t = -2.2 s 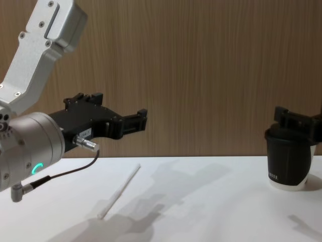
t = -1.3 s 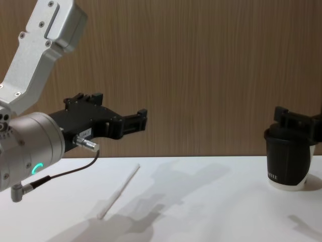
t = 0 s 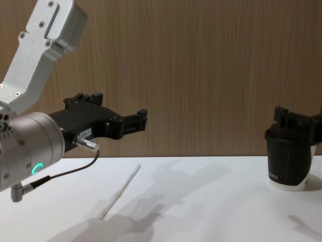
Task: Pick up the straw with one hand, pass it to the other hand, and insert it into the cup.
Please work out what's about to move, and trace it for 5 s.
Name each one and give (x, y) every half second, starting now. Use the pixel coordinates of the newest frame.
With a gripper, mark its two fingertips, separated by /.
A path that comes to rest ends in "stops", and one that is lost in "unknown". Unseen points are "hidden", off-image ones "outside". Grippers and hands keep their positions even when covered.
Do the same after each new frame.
left gripper: (99, 98)/(143, 114) (99, 98)/(143, 114) (98, 99)/(142, 116) (86, 114)/(132, 128) (68, 135)/(117, 143) (67, 150)/(116, 159) (73, 163)/(122, 168) (73, 170)/(122, 171) (74, 175)/(123, 174) (79, 181)/(126, 179) (80, 187)/(128, 185)

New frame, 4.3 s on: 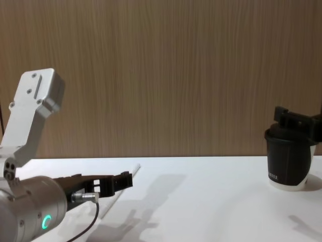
white straw: (120, 192) (120, 192) (120, 192) (120, 192) (120, 192) (120, 192) (121, 192) (122, 191) (122, 191) (125, 183) (135, 157)
left gripper: (78, 179)/(126, 177) (80, 185)/(127, 183) (81, 191)/(128, 189) (83, 196)/(130, 194) (86, 198)/(130, 197) (93, 199)/(124, 198) (104, 200)/(115, 199) (108, 200)/(112, 200) (108, 200)/(112, 200) (110, 194)/(114, 195) (117, 171)/(121, 171)

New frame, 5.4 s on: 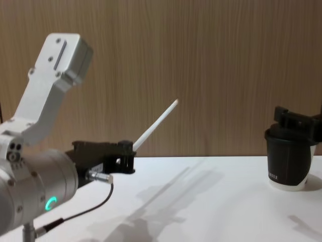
white straw: (147, 133) (175, 100) (193, 82) (197, 78) (200, 74) stops
left gripper: (126, 146)/(131, 147) (149, 110)/(155, 112) (166, 91)/(172, 92) (170, 87)/(175, 88) (173, 83)/(178, 85) stops
right gripper: (278, 113)/(321, 104) (278, 113)/(321, 104) (278, 113)/(321, 104) (277, 112)/(321, 103) (277, 107)/(321, 100) (275, 83)/(315, 86) (272, 59)/(308, 74) (258, 39)/(289, 69) (241, 30)/(266, 64) (227, 32)/(251, 66) (214, 42)/(239, 73)

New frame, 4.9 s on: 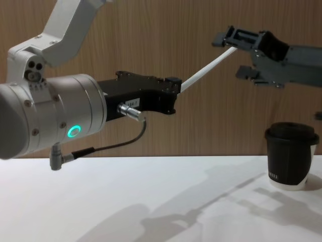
white straw: (201, 74) (201, 74) (201, 74) (201, 74) (201, 74) (201, 74) (202, 75) (209, 80) (215, 77) (214, 61) (222, 39)
left gripper: (174, 82)/(179, 84) (174, 82)/(179, 84) (174, 82)/(179, 84) (174, 82)/(179, 84) (174, 82)/(179, 84) (174, 82)/(179, 84) (174, 82)/(179, 84) (173, 82)/(180, 84) (168, 80)/(186, 86) (160, 77)/(196, 89) (155, 76)/(202, 91)
right gripper: (215, 41)/(240, 73) (211, 44)/(235, 74) (207, 47)/(230, 75) (207, 47)/(230, 75) (207, 48)/(229, 74) (210, 53)/(226, 71) (215, 58)/(222, 66) (218, 60)/(222, 64) (219, 52)/(223, 55) (218, 33)/(222, 35) (225, 7)/(230, 8)

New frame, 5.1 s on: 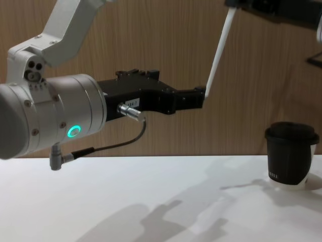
white straw: (225, 33) (249, 14) (263, 15) (280, 20) (291, 31) (298, 47) (300, 55) (300, 66) (296, 86) (292, 106) (290, 120)
right gripper: (227, 1)/(233, 2) (250, 0)/(256, 0) (263, 0)/(268, 0) (279, 0)/(285, 0) (289, 9)/(295, 9) (295, 24)/(301, 24) (296, 34)/(302, 33) (296, 42)/(305, 41) (291, 44)/(310, 42) (286, 45)/(316, 43) (282, 44)/(316, 41)

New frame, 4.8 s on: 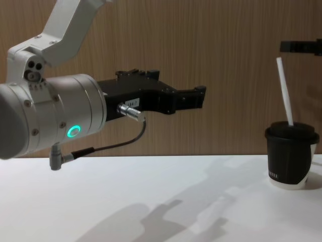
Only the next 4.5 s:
white straw: (290, 118) (291, 123) (292, 128) stops
left gripper: (155, 76)/(202, 91) (149, 65)/(195, 81) (143, 54)/(188, 71) (140, 43)/(185, 60) (146, 39)/(190, 56) (156, 41)/(200, 57) (163, 43)/(207, 59) (167, 44)/(211, 61) stops
right gripper: (283, 46)/(319, 44) (281, 41)/(312, 38) (279, 35)/(305, 31) (277, 34)/(304, 28) (269, 36)/(297, 28) (258, 36)/(287, 28) (252, 35)/(281, 27) (250, 34)/(279, 27) stops

